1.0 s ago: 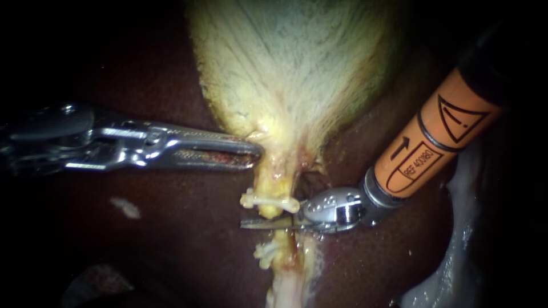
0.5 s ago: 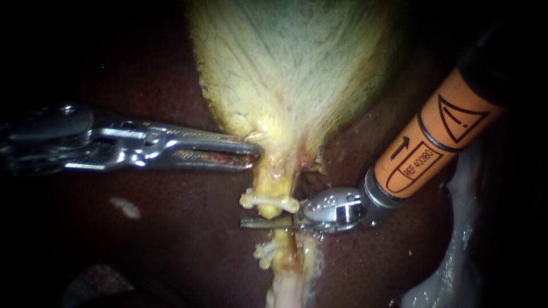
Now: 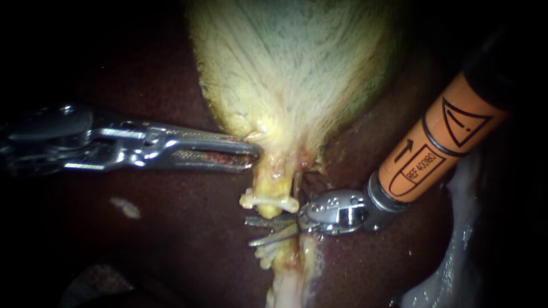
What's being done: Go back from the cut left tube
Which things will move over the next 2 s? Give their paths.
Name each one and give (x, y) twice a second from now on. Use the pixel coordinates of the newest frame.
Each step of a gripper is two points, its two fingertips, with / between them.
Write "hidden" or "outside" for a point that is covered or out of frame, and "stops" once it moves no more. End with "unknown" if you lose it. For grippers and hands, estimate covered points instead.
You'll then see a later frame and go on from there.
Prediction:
right gripper: (245, 221)/(249, 245) (265, 230)/(272, 272) (310, 201)/(320, 245) (347, 176)/(358, 223) (350, 173)/(360, 219)

